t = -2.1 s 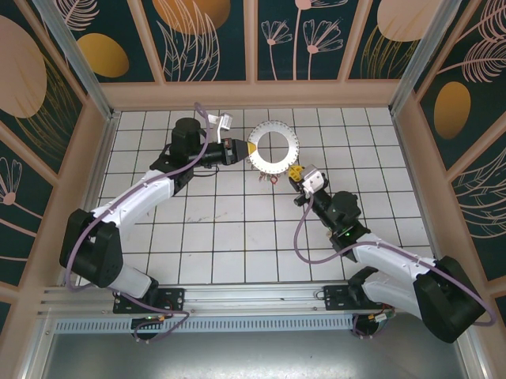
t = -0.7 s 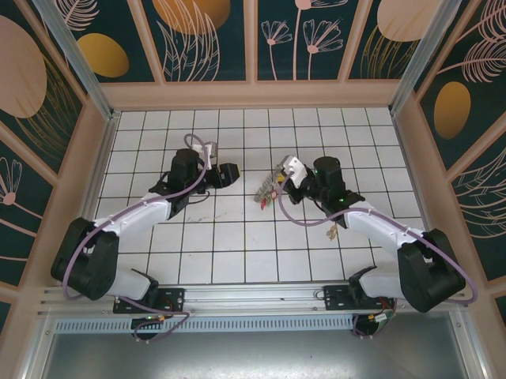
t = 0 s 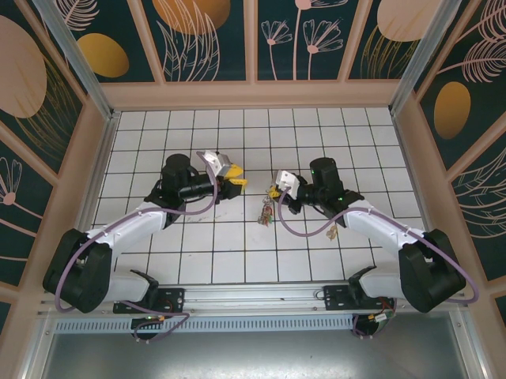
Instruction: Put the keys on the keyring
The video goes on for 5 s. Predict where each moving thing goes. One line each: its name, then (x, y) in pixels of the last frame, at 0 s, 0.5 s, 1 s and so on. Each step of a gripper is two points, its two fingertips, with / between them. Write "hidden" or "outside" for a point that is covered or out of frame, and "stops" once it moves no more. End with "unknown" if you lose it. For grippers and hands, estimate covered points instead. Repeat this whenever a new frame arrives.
robot's left gripper: (243, 172)/(247, 181) (259, 182)/(259, 191) (262, 184)/(262, 193) (263, 187)/(263, 194) (263, 192)/(263, 192) stops
robot's right gripper: (270, 193)/(270, 193) (268, 191)/(268, 191) (267, 193)/(267, 193) (266, 192)/(266, 192) (265, 193)/(265, 192) (267, 195)/(268, 193) (268, 192)/(268, 192) (268, 191)/(268, 191) (267, 191)/(267, 191) (267, 193)/(268, 189) (284, 179)/(290, 171)

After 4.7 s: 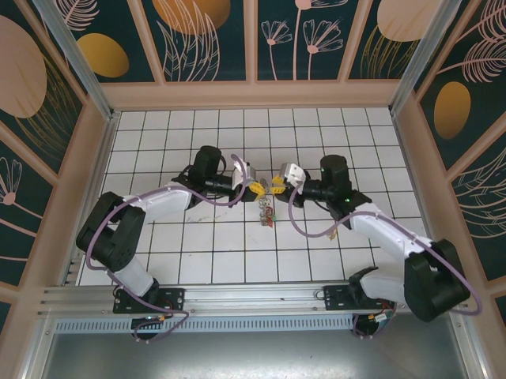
metal keyring disc with keys: (265, 201) (264, 198) (261, 196) (257, 193) (254, 190) stops
robot's left gripper: (264, 193)/(264, 193) (263, 190)/(263, 191) (259, 187)/(259, 187) (255, 182)/(255, 182) stops
robot's right gripper: (271, 189)/(273, 182) (302, 166)/(309, 162) (338, 178)/(343, 180) (333, 210)/(337, 214) (329, 221)/(334, 224) (328, 226)/(333, 229) (329, 228)/(334, 231) (331, 232)/(335, 234) (330, 234)/(334, 236) (326, 229)/(326, 230) (318, 219)/(321, 220)

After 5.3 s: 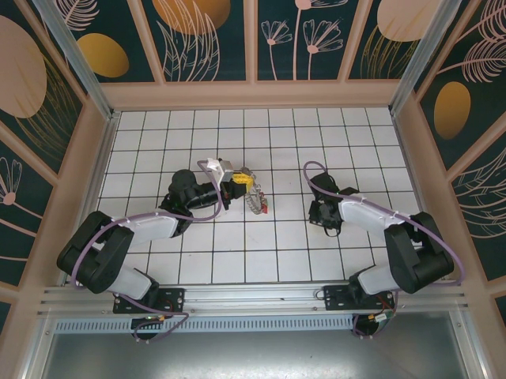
metal keyring disc with keys: (252, 190) (252, 190) (252, 191) (252, 192) (252, 191) (252, 191) (252, 191) (252, 191) (254, 192) (256, 197) (258, 201)
key with yellow tag: hidden hidden hidden hidden hidden hidden hidden (304, 201) (292, 204) (286, 203) (285, 203)
robot's left gripper: (252, 180)/(252, 180) (252, 180)/(252, 180) (252, 181)/(252, 181) (252, 181)/(253, 182) (253, 181)/(253, 181) (253, 181)/(253, 181) (253, 181)/(253, 181) (253, 181)/(253, 181) (254, 182)/(254, 183) (257, 189)/(257, 189) (259, 192)/(259, 193)
robot's right gripper: (317, 219)/(323, 221) (318, 220)/(320, 221) (318, 220)/(320, 221) (318, 220)/(320, 221) (318, 220)/(320, 221) (317, 220)/(320, 221) (318, 219)/(319, 219) (306, 192)/(307, 192) (291, 198)/(291, 197) (286, 199)/(286, 199) (284, 198)/(284, 198)

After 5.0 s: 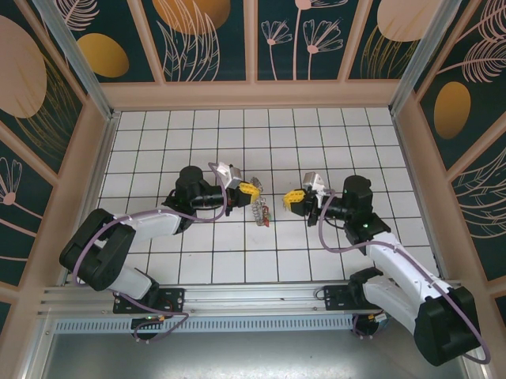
key with yellow tag: (285, 203) (277, 197) (268, 194) (269, 191) (268, 192) (265, 193) (263, 193) (263, 189) stops
robot's right gripper: (284, 199)/(284, 198) (278, 192)/(278, 191) (267, 190)/(267, 189) (267, 187)/(268, 186) (267, 187)/(267, 187) (263, 188)/(263, 188) (261, 188)/(261, 188) (262, 184)/(262, 183) stops

